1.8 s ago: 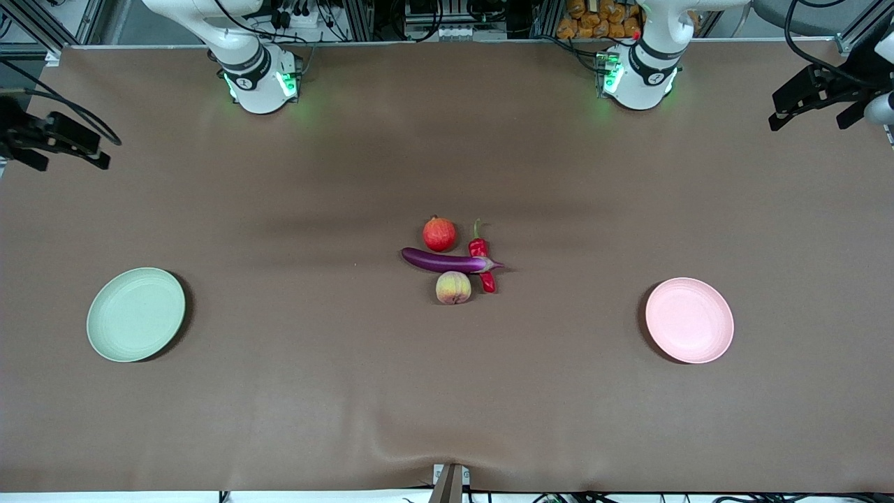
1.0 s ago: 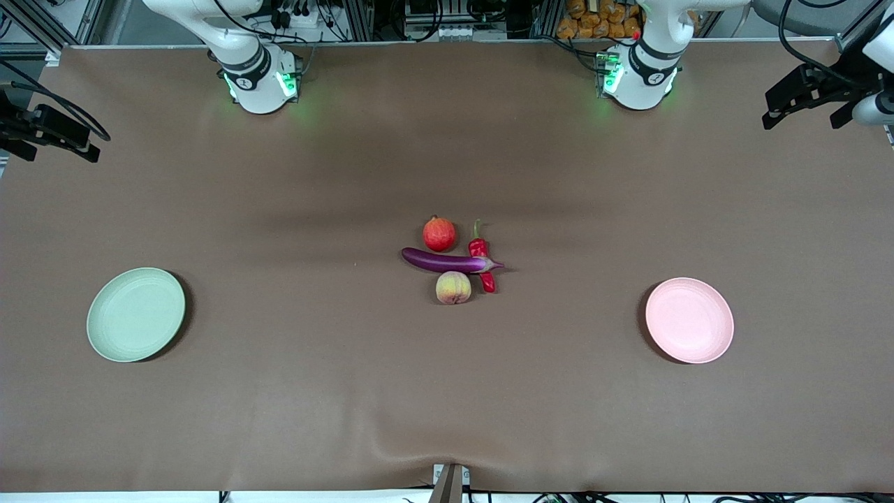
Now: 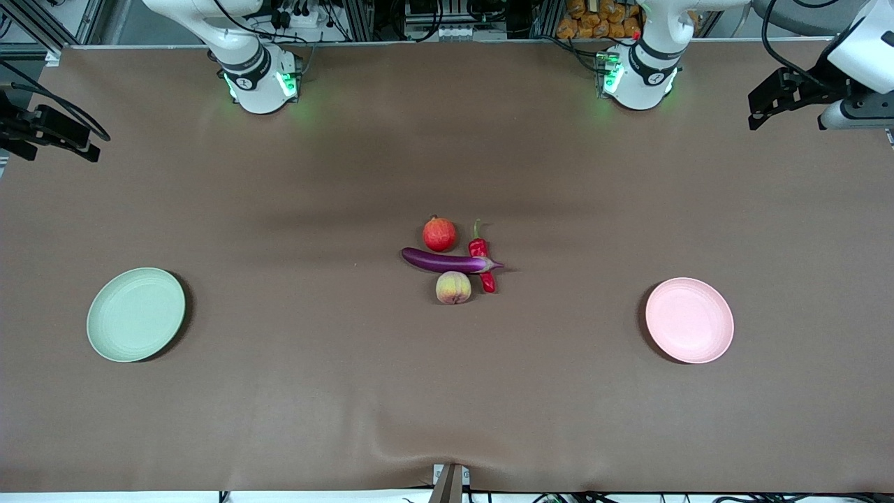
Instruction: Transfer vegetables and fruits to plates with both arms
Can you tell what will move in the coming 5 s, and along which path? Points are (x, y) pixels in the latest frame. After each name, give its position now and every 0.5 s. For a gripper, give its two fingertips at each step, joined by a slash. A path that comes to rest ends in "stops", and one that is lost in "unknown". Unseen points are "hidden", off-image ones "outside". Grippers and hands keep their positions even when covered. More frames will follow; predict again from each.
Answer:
robot's left gripper: (752, 127)/(815, 126) (749, 131)/(811, 129) (723, 141)/(780, 129) (658, 174)/(704, 151) (605, 213)/(635, 181) (540, 242)/(557, 207) (500, 261)/(509, 225) (485, 271)/(490, 235) (477, 274)/(480, 244) (476, 270)/(478, 253) (479, 284)/(480, 270)

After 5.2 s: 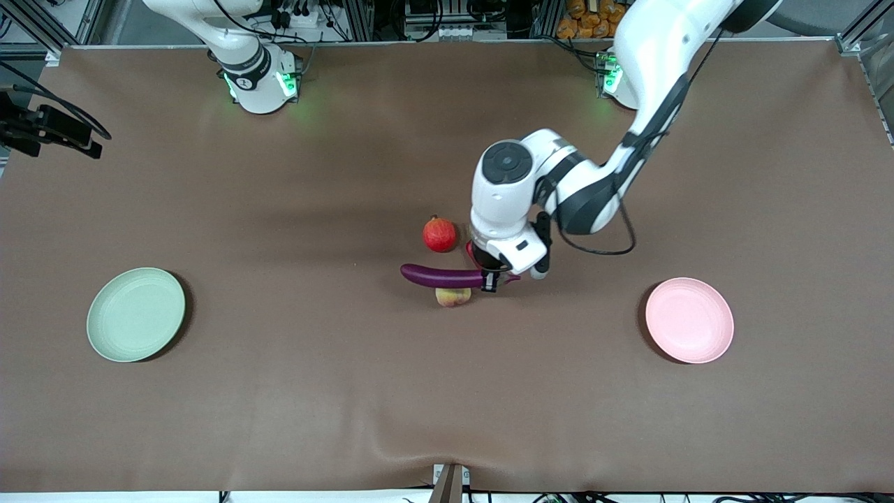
purple eggplant: (454, 277) (528, 259) (622, 265) (678, 281) (690, 293) (695, 297) stops
yellow-pink peach: (453, 291) (451, 288) (451, 286) (451, 288) (451, 288) (451, 288) (451, 288) (451, 288) (450, 288) (408, 294) (279, 298)
robot's left gripper: (486, 287)/(487, 274) (561, 284)/(567, 269) (647, 300)/(657, 289) (697, 313)/(709, 305) (705, 325)/(716, 319) (707, 330)/(719, 324) (704, 336)/(733, 320) (709, 333)/(743, 317) (647, 311)/(680, 288) (571, 289)/(601, 263) (498, 275)/(526, 249)
robot's right gripper: (43, 152)/(99, 153) (71, 192)/(127, 194) (122, 232)/(172, 232) (247, 254)/(286, 272) (362, 274)/(388, 303) (432, 263)/(458, 288) (433, 278)/(459, 300) (437, 277)/(463, 299) (438, 280)/(461, 298) (399, 285)/(422, 307) (235, 292)/(268, 308)

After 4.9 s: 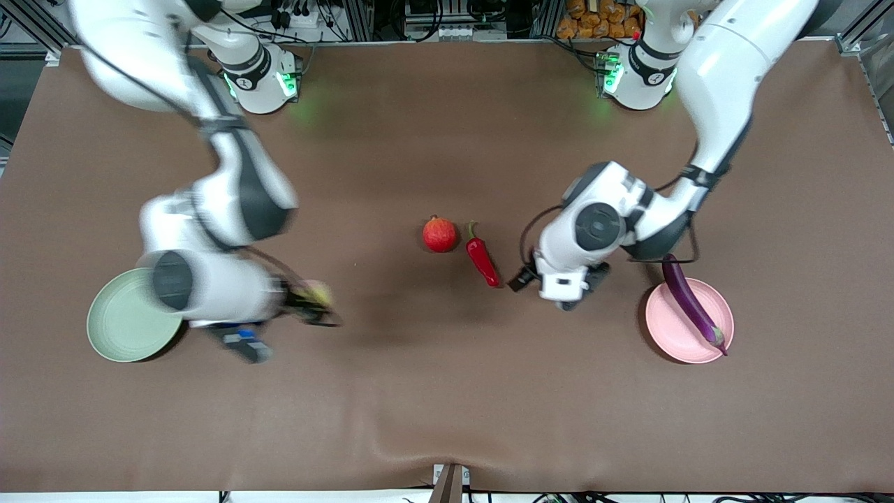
yellow-pink peach: (314, 298) (183, 298) (125, 299) (127, 298) (133, 295) hidden hidden (134, 295) stops
red chili pepper: (482, 258) (482, 258) (482, 258) (485, 260) (531, 285) (607, 305) (676, 315) (692, 318) (688, 320) stops
robot's left gripper: (514, 280)/(542, 254) (483, 266)/(511, 244) (471, 266)/(499, 246) (478, 264)/(493, 255) (514, 292)/(525, 285) (617, 318)/(629, 311) (667, 321)/(678, 315) (683, 325)/(698, 314) (689, 332)/(724, 316) (752, 302)/(799, 292) (746, 281)/(801, 273)
robot's right gripper: (282, 291)/(313, 310) (138, 298)/(174, 302) (97, 308)/(131, 305) (109, 298)/(139, 293) (112, 295)/(145, 289) (141, 294)/(176, 297) (266, 281)/(299, 300) (392, 256)/(427, 274) (411, 238)/(447, 247) (419, 236)/(454, 244) (418, 236)/(447, 241)

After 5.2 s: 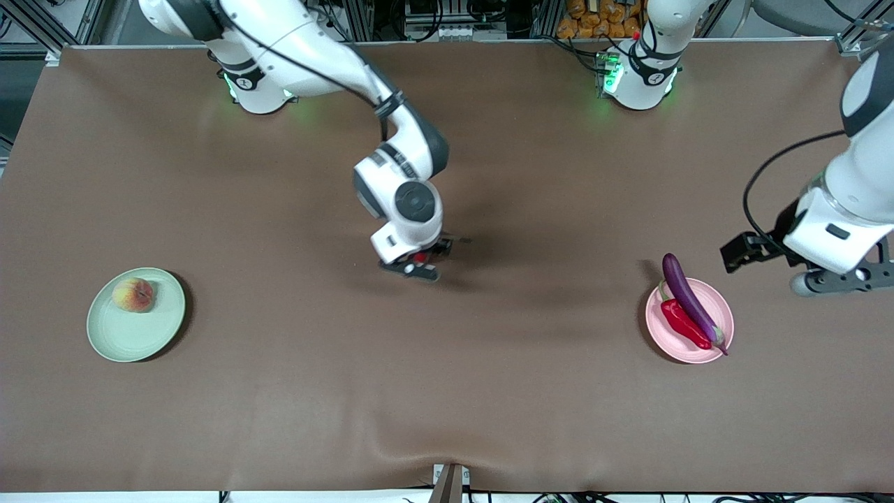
red pomegranate: (420, 249) (307, 290) (159, 317) (142, 327) (148, 329) stops
robot's left gripper: (731, 268)/(787, 261) (732, 241)/(786, 225) (766, 188)/(820, 171) (749, 144)/(808, 135) (747, 138)/(808, 132) (761, 139)/(822, 133) (761, 139)/(822, 133) (760, 138)/(821, 132) (759, 136)/(821, 131) (759, 134)/(821, 131) (761, 128)/(823, 125)
robot's right gripper: (405, 245)/(434, 251) (288, 297)/(322, 300) (137, 326)/(174, 322) (119, 339)/(154, 332) (123, 340)/(162, 333) (129, 342)/(169, 333) (118, 344)/(165, 327) (75, 276)/(128, 269) (36, 212)/(95, 214) (56, 185)/(113, 187) (48, 178)/(110, 181)

